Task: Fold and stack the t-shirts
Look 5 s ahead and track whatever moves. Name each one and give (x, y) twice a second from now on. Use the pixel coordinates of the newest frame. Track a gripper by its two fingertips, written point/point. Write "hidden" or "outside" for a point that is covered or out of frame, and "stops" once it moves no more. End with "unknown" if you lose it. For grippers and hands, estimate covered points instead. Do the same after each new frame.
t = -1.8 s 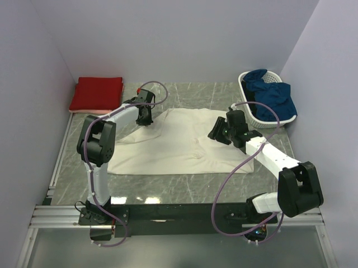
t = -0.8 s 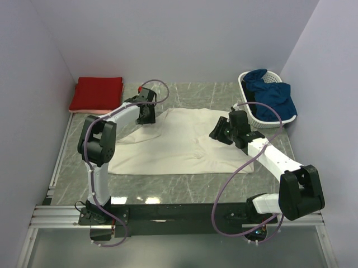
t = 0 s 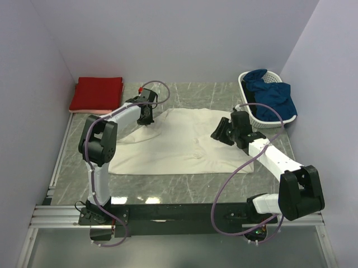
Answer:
white t-shirt: (182, 144) (181, 143) (178, 142) (178, 142) (178, 142) (178, 142) (178, 142) (178, 142) (178, 142) (178, 136) (176, 127)
robot's left gripper: (147, 124)/(147, 124) (138, 113)/(138, 113) (121, 107)/(121, 107) (111, 111)/(119, 107) (117, 150)/(123, 142) (115, 167)/(120, 157) (115, 171)/(120, 161) (111, 174)/(116, 163) (109, 179)/(114, 168) (113, 165)/(113, 165) (97, 110)/(97, 110)
robot's right gripper: (212, 135)/(219, 138) (227, 118)/(233, 123) (229, 114)/(235, 118) (231, 122)/(237, 128) (241, 151)/(248, 160) (239, 164)/(245, 173) (243, 163)/(248, 172) (243, 160)/(246, 164) (242, 158)/(244, 162) (241, 156)/(241, 156) (250, 121)/(250, 121)

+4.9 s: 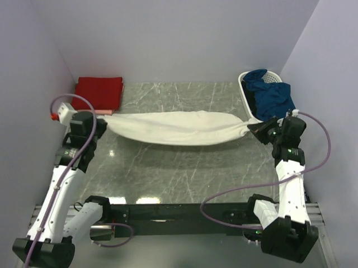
white t-shirt: (177, 128) (171, 125) (183, 126) (180, 64) (179, 106) (180, 130) (178, 139) (178, 141) stops
robot's left gripper: (102, 120)/(102, 120) (84, 99)/(84, 99) (96, 75)/(96, 75) (96, 43)/(96, 43) (107, 102)/(107, 102) (110, 151)/(110, 151) (103, 162)/(103, 160) (90, 146)/(97, 132) (103, 112)/(112, 103) (120, 109)/(126, 105) (115, 109)/(120, 105)
robot's right gripper: (249, 126)/(249, 126) (264, 102)/(264, 102) (263, 81)/(263, 81) (264, 44)/(264, 44) (246, 103)/(246, 103) (240, 157)/(240, 157) (243, 166)/(243, 166) (242, 153)/(249, 166) (224, 115)/(234, 124) (221, 97)/(230, 103) (218, 98)/(227, 104)

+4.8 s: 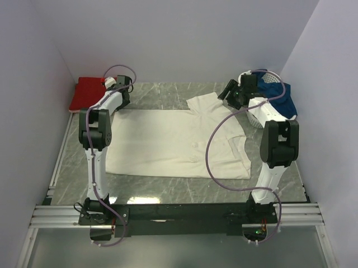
robot's left gripper: (116, 109)/(121, 105) (115, 109)/(121, 105) (119, 108)/(126, 104) (120, 106)/(126, 103) (121, 109)/(125, 107) (124, 108)/(124, 108) (119, 109)/(125, 106) (119, 111)/(125, 108) (123, 110)/(123, 110) stops
robot's right gripper: (219, 98)/(228, 104) (218, 98)/(227, 104) (217, 94)/(227, 100) (216, 96)/(225, 102) (214, 96)/(223, 102) (214, 98)/(222, 103) (214, 101)/(222, 106) (214, 101)/(223, 106) (215, 101)/(223, 107) (217, 101)/(226, 106) (221, 105)/(222, 105)

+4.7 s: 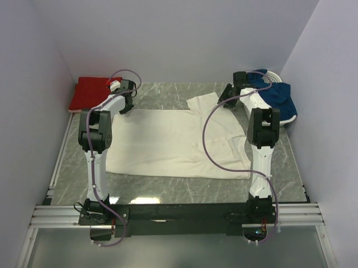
white t-shirt: (178, 142) (178, 142) (178, 142) (178, 143) (177, 146) (177, 151) stops
robot's left gripper: (124, 112)/(124, 112) (124, 112)/(124, 112) (124, 112)/(124, 112) (122, 110)/(122, 110) (118, 112)/(118, 112) (114, 125)/(114, 125) (112, 130)/(112, 130) (112, 139)/(113, 138) (110, 138)/(113, 134) (155, 123)/(163, 119) (196, 125)/(204, 125)
robot's right gripper: (218, 103)/(224, 107) (222, 105)/(222, 105) (224, 102)/(224, 102) (228, 106)/(228, 106) (231, 117)/(231, 117) (233, 133)/(233, 133) (232, 147)/(232, 147) (231, 151)/(232, 152) (229, 136)/(235, 140) (229, 129)/(235, 133) (229, 136)/(235, 141)

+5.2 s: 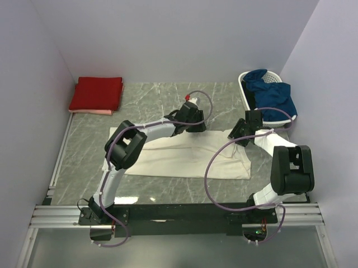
robot's left gripper: (198, 129)/(205, 129) (201, 132)/(202, 132) (203, 134)/(203, 134) (201, 145)/(201, 145) (201, 147)/(201, 147) (202, 147)/(202, 147) (202, 146)/(202, 146) (202, 145)/(202, 145) (196, 153)/(196, 153) (193, 157)/(193, 157) (189, 155)/(194, 156)
robot's right gripper: (229, 137)/(236, 141) (229, 136)/(235, 140) (230, 134)/(236, 138) (230, 134)/(237, 139) (231, 141)/(237, 145) (232, 143)/(237, 146) (233, 145)/(235, 146) (235, 142)/(235, 142) (233, 153)/(233, 153) (230, 163)/(230, 163) (229, 165)/(233, 169)

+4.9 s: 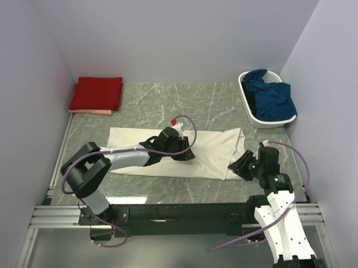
white t-shirt: (177, 153) (177, 153) (177, 153) (173, 153) (171, 153) (171, 153) (170, 151) (169, 149) (168, 147) (162, 143) (155, 139)
robot's left gripper: (190, 156)/(194, 157) (179, 148)/(182, 148) (156, 161)/(157, 160) (154, 165)/(155, 165) (173, 173)/(174, 173) (180, 147)/(191, 146) (189, 116)/(204, 124) (195, 129)/(207, 140) (191, 120)/(206, 126) (149, 106)/(161, 97) (156, 105)/(168, 96)
robot's right gripper: (229, 166)/(233, 170) (224, 154)/(229, 158) (218, 146)/(223, 149) (208, 133)/(212, 135) (201, 120)/(206, 122) (201, 105)/(210, 108) (241, 101)/(249, 109) (236, 118)/(244, 124) (233, 119)/(241, 125) (224, 122)/(233, 128) (210, 128)/(219, 132)

